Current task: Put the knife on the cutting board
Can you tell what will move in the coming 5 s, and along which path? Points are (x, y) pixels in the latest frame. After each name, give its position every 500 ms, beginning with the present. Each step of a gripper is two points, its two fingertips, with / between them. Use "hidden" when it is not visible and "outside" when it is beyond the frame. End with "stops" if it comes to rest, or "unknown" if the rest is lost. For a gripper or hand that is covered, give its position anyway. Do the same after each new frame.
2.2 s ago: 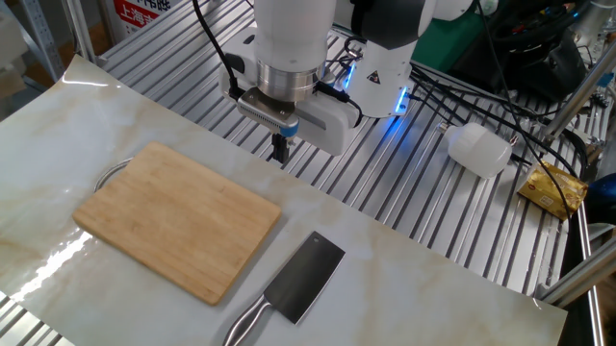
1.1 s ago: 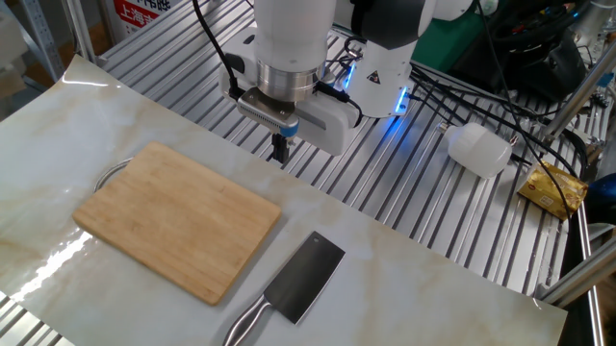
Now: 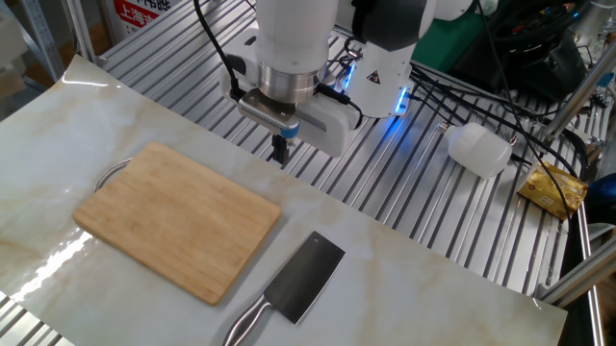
gripper: (280, 159)/(280, 159) (280, 162)/(280, 162) (279, 162)/(279, 162) (278, 168)/(278, 168) (279, 180)/(279, 180) (280, 186)/(280, 186) (277, 193)/(277, 193) (276, 196)/(276, 196) (276, 195)/(276, 195) (276, 194)/(276, 194) (276, 209)/(276, 209)

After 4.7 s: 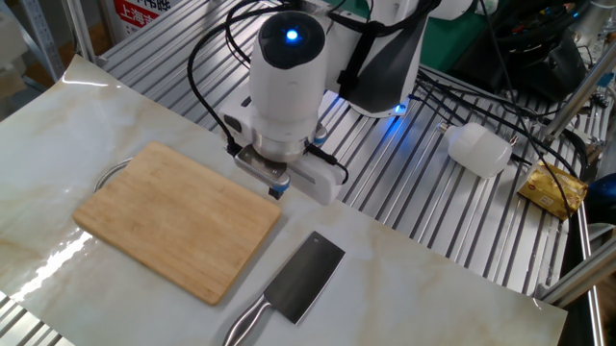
gripper: (275, 195)/(275, 195) (277, 217)/(277, 217) (276, 224)/(276, 224) (274, 231)/(274, 231) (271, 246)/(271, 246) (262, 266)/(262, 266) (263, 284)/(263, 284) (263, 288)/(263, 288) (264, 287)/(264, 287) (261, 295)/(261, 295) (262, 300)/(262, 300)

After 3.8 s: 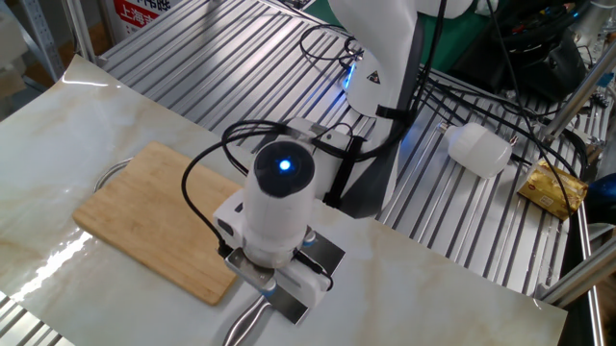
gripper: (264, 287)/(264, 287) (263, 288)/(263, 288) (262, 300)/(262, 300) (262, 300)/(262, 300) (262, 300)/(262, 300) (262, 300)/(262, 300) (245, 286)/(279, 317) (243, 299)/(276, 330) (240, 301)/(274, 332) (244, 296)/(277, 327) (241, 297)/(275, 327)

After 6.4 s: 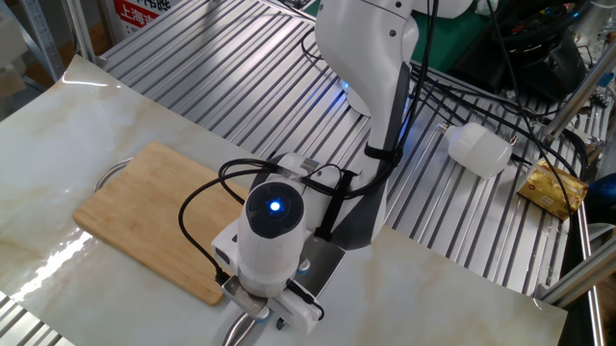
steel cleaver knife: (290, 289) (290, 289) (290, 289) (290, 289) (291, 290) (290, 289) (290, 287) (289, 282) (282, 271) (266, 256) (240, 251)
gripper: (245, 294)/(279, 323) (241, 295)/(275, 324) (242, 295)/(276, 324) (242, 295)/(276, 324) (242, 295)/(276, 324) (242, 295)/(276, 324) (255, 300)/(263, 307) (256, 290)/(265, 297) (254, 278)/(263, 285) (229, 263)/(238, 269) (205, 262)/(214, 267)

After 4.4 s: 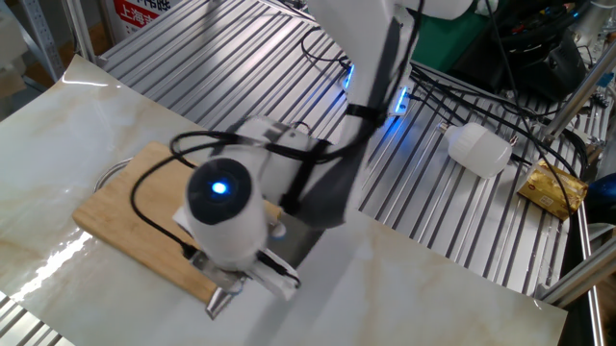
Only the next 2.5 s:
steel cleaver knife: (271, 257) (245, 252) (219, 247) (202, 243) (194, 238) (194, 238)
gripper: (242, 267)/(251, 274) (217, 262)/(226, 267) (192, 261)/(202, 265) (182, 259)/(192, 263) (174, 255)/(184, 259) (174, 254)/(184, 258)

